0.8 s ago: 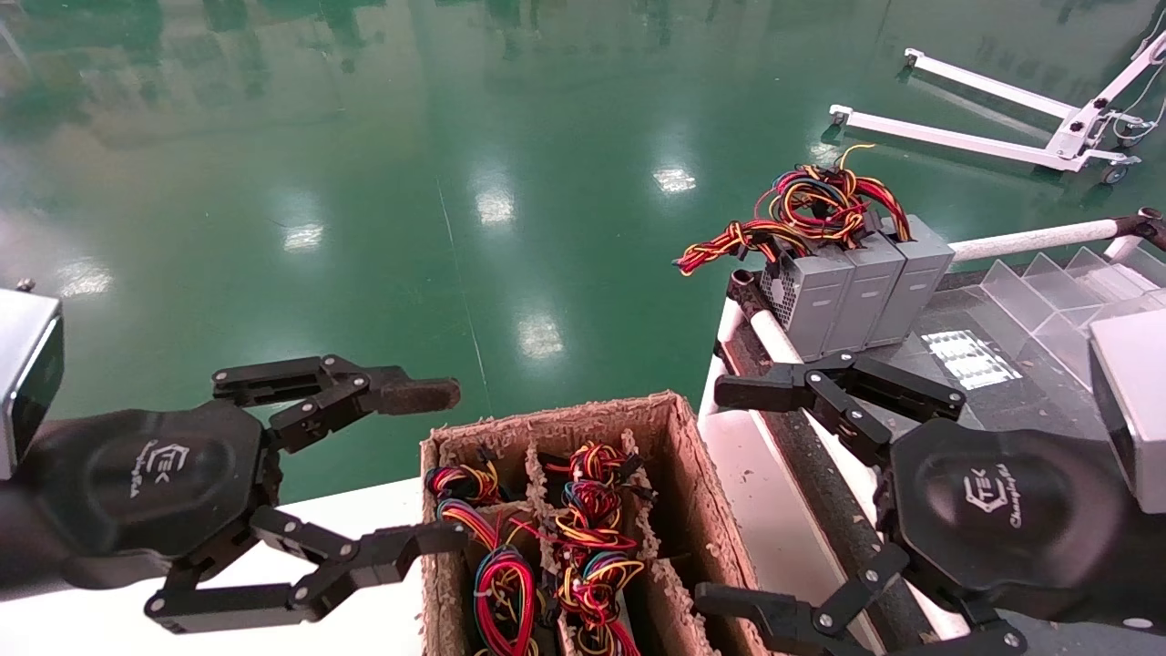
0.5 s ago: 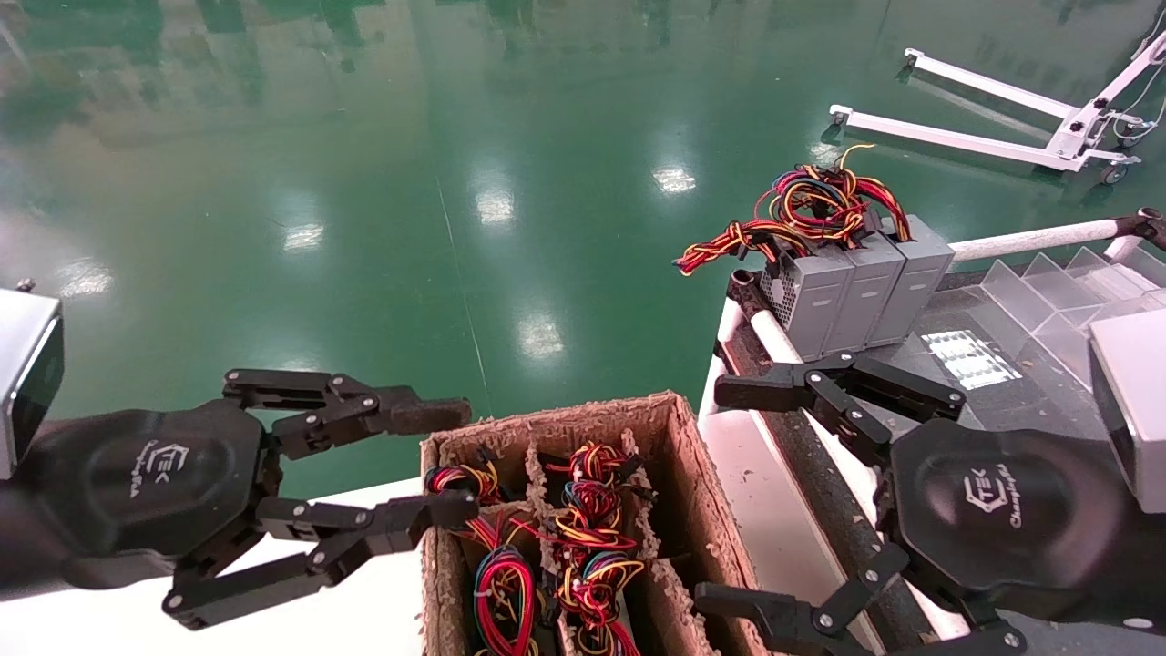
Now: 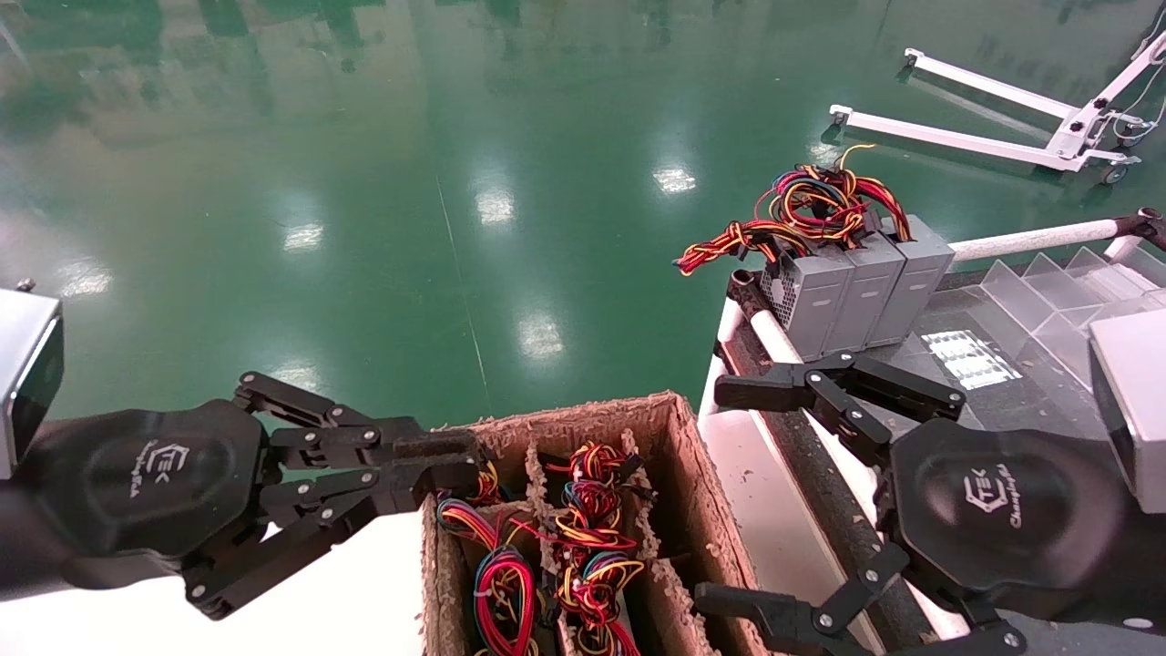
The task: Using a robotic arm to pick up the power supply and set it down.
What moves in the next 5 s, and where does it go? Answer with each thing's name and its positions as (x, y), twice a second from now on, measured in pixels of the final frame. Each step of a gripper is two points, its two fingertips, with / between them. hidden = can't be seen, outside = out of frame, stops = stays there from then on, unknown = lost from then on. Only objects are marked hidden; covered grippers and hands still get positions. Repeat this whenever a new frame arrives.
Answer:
robot's left gripper: (478, 475)/(477, 439) (479, 462)/(479, 452) (478, 471)/(478, 443) (471, 507)/(469, 412) (452, 548)/(451, 384) (441, 564)/(442, 374) stops
robot's right gripper: (703, 591)/(714, 430) (703, 591)/(714, 430) (703, 595)/(714, 436) outside/(666, 541) outside outside outside outside outside outside (567, 606)/(569, 583)

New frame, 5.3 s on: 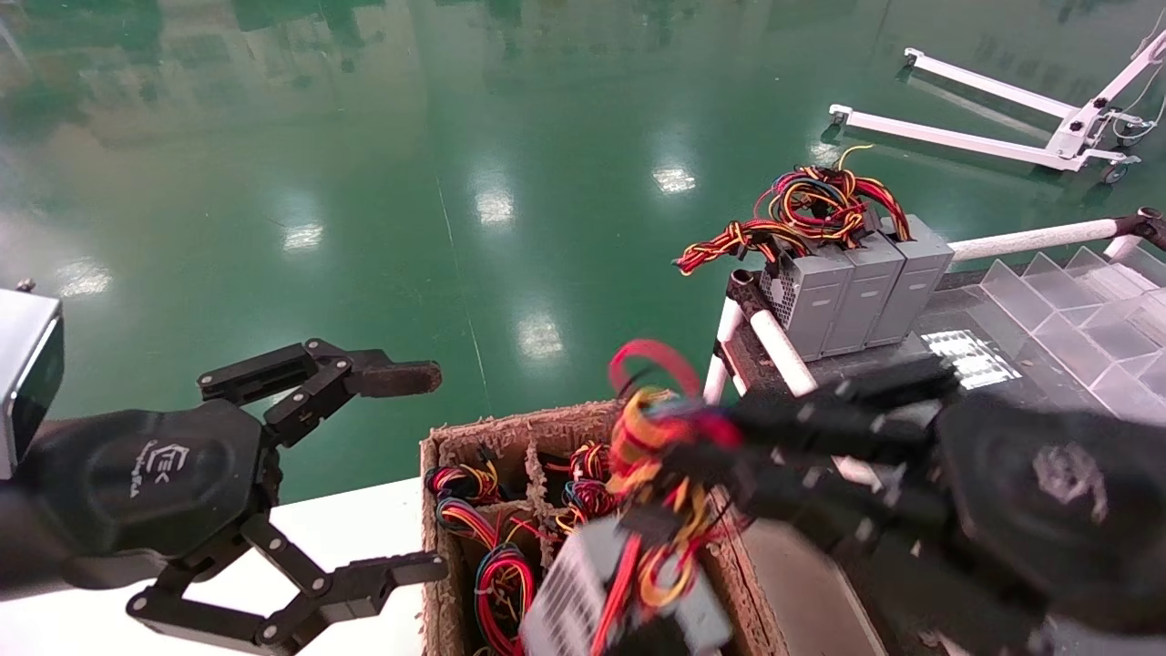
grey power supply with coloured cables: (627, 572) (802, 390) (958, 344) (938, 345) (865, 327) (841, 314) (828, 327) stops
robot's right gripper: (675, 458)/(677, 438) (873, 235)/(877, 224) (1005, 193)/(1012, 187) (947, 230)/(953, 224) (875, 190)/(881, 184) (850, 183)/(856, 178) (851, 191)/(861, 182) (844, 198)/(871, 174) (830, 222)/(871, 175) (802, 274)/(842, 204) (758, 378)/(787, 278)

